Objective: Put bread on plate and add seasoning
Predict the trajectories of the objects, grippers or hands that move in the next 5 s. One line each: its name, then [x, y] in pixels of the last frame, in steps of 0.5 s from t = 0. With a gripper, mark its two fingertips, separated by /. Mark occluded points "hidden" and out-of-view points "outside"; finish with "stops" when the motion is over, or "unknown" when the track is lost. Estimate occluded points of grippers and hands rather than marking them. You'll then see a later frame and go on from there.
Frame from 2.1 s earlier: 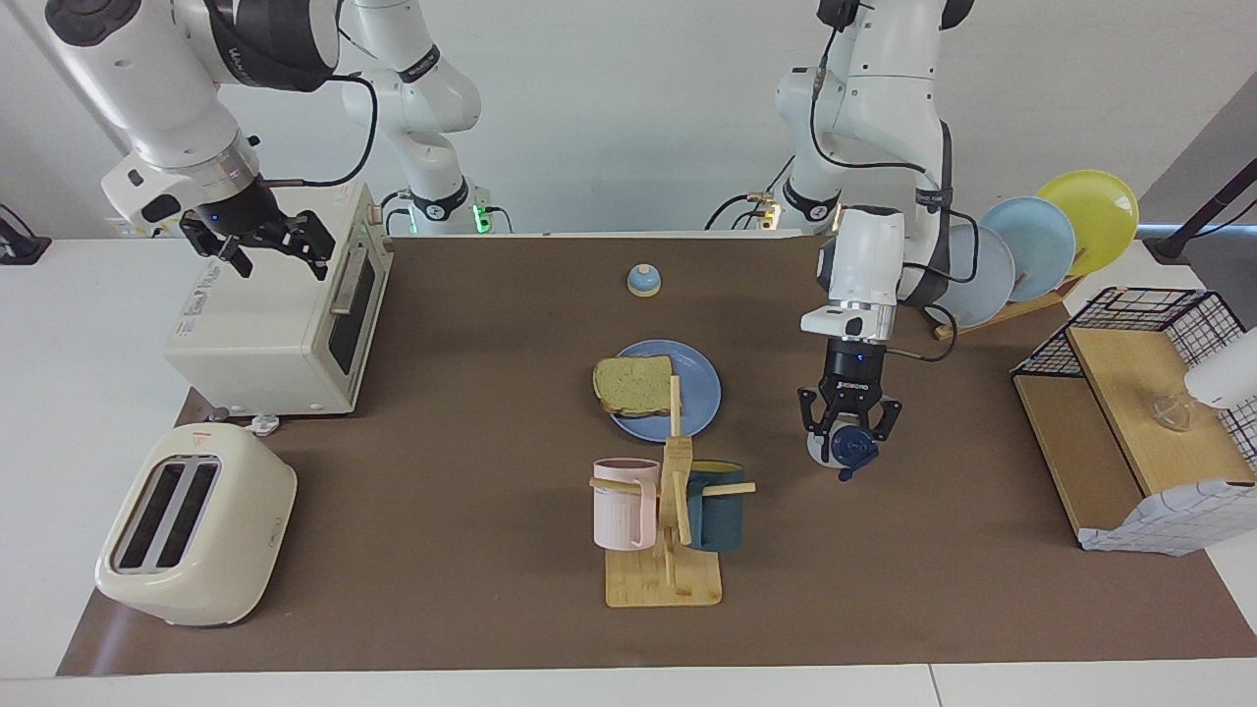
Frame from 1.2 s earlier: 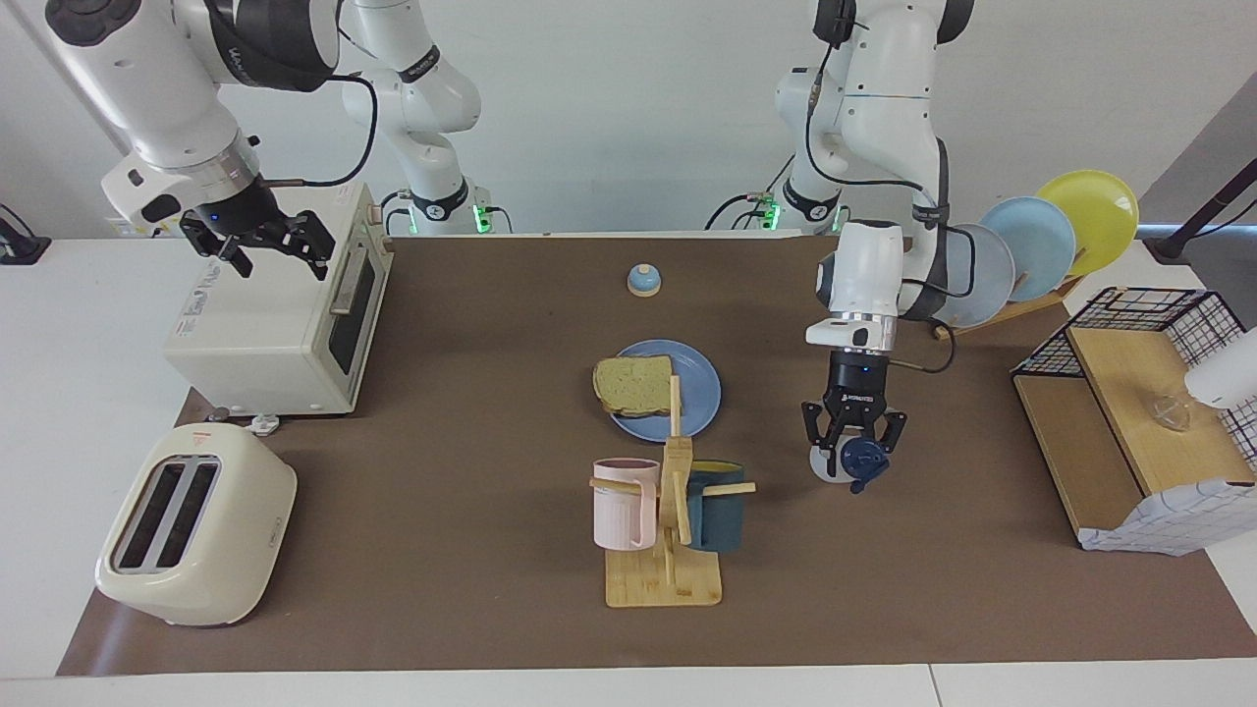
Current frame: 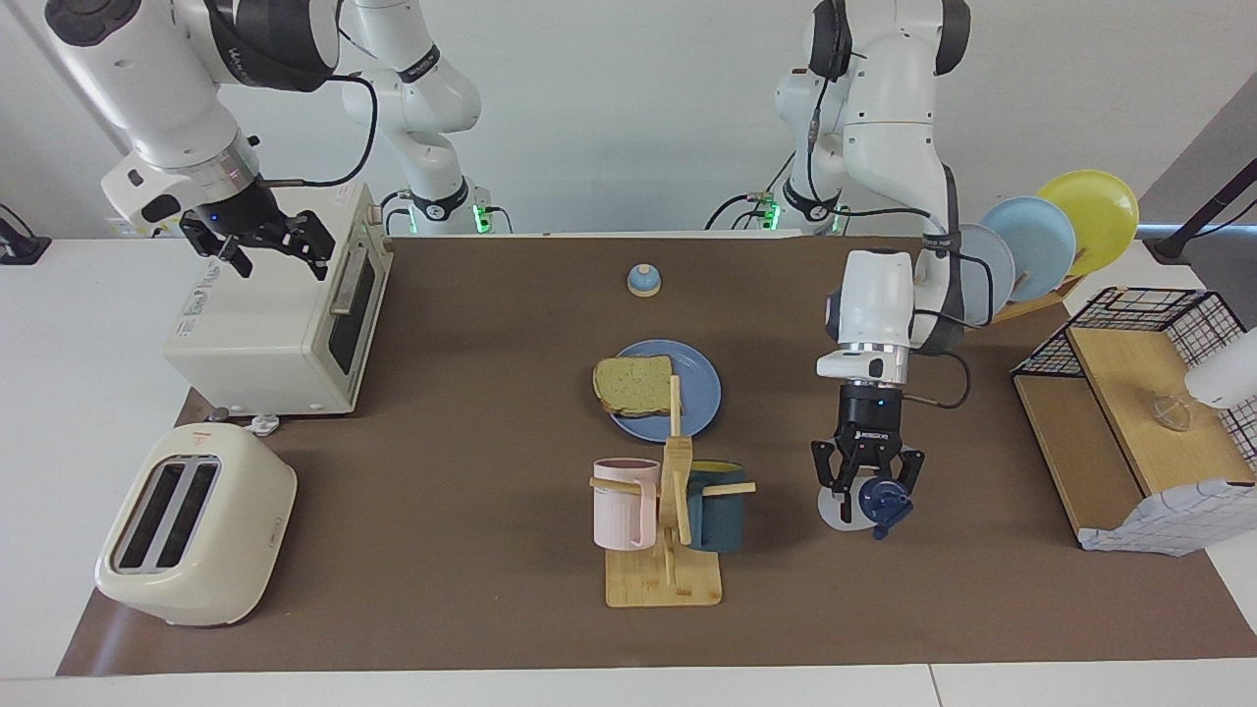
white squeeze bottle with blue cap: [862, 503] [851, 514] [839, 522] [842, 522] [845, 522] [847, 522] [849, 519] [852, 512] stops
robot's left gripper: [852, 523]/[881, 525] [838, 533]/[867, 536] [826, 540]/[855, 545] [830, 540]/[858, 545] [833, 540]/[862, 544] [837, 539]/[861, 543] [835, 536]/[866, 541] [833, 532]/[872, 537] [833, 526]/[882, 533] [828, 522]/[889, 530] [829, 516]/[890, 524]

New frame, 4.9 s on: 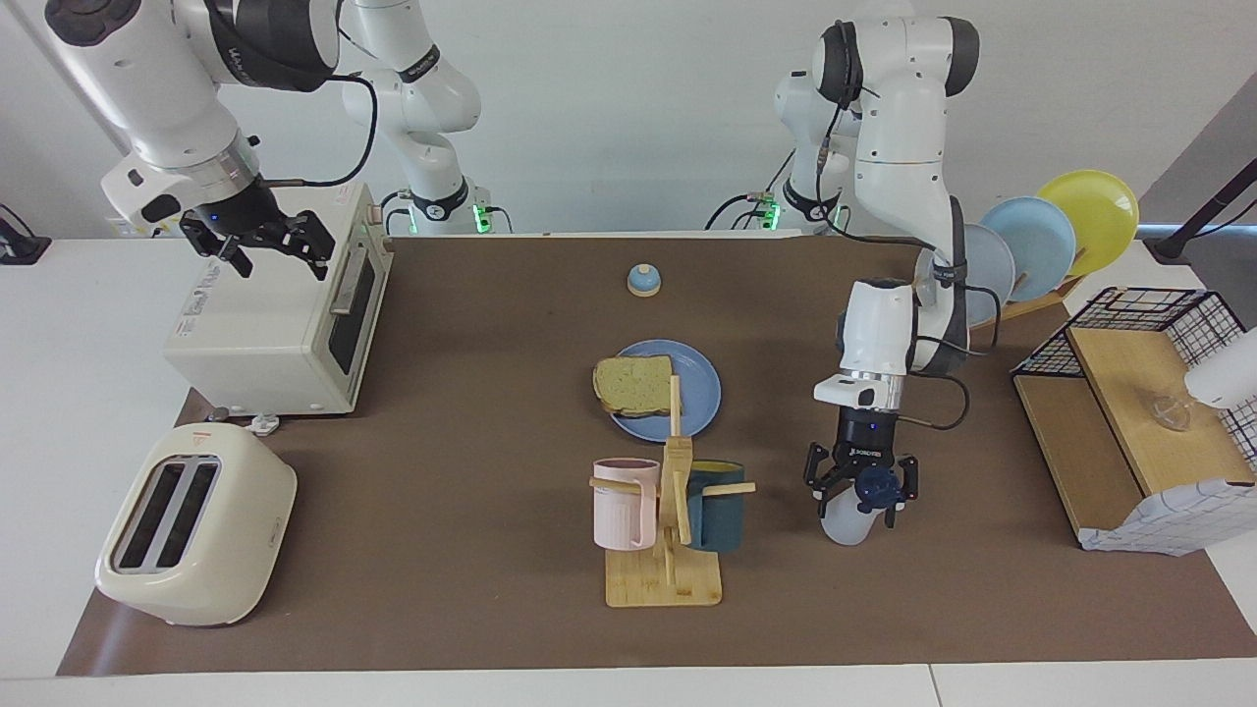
robot's left gripper: [828, 518]/[890, 526] [830, 502]/[892, 509] [828, 472]/[889, 479] [832, 431]/[892, 439] [834, 408]/[896, 416] [842, 373]/[906, 379] [843, 356]/[910, 361] [845, 340]/[913, 344] [858, 307]/[928, 313] [882, 269]/[950, 274] [922, 239]/[983, 240]

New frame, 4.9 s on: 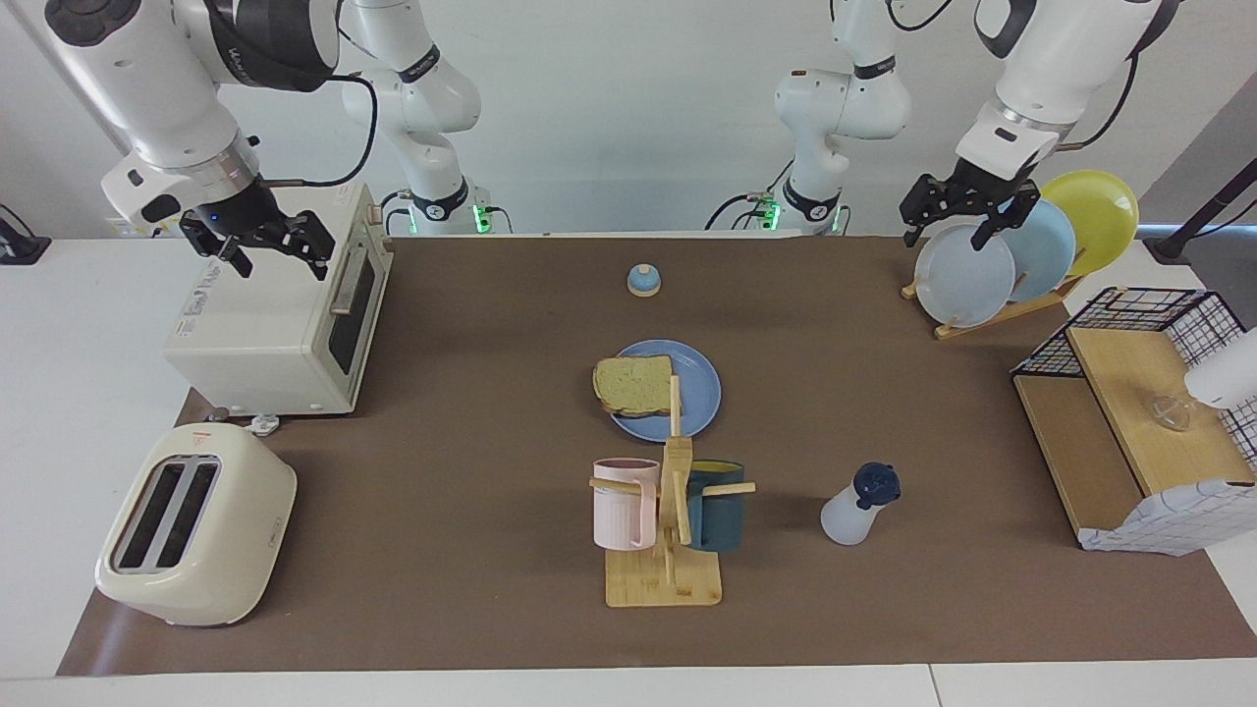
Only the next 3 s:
robot's left gripper: [915, 241]/[977, 243] [958, 237]/[1013, 233] [966, 246]/[1028, 240] [951, 248]/[1017, 243] [949, 282]/[1013, 277] [941, 259]/[1009, 256] [946, 273]/[1012, 269]

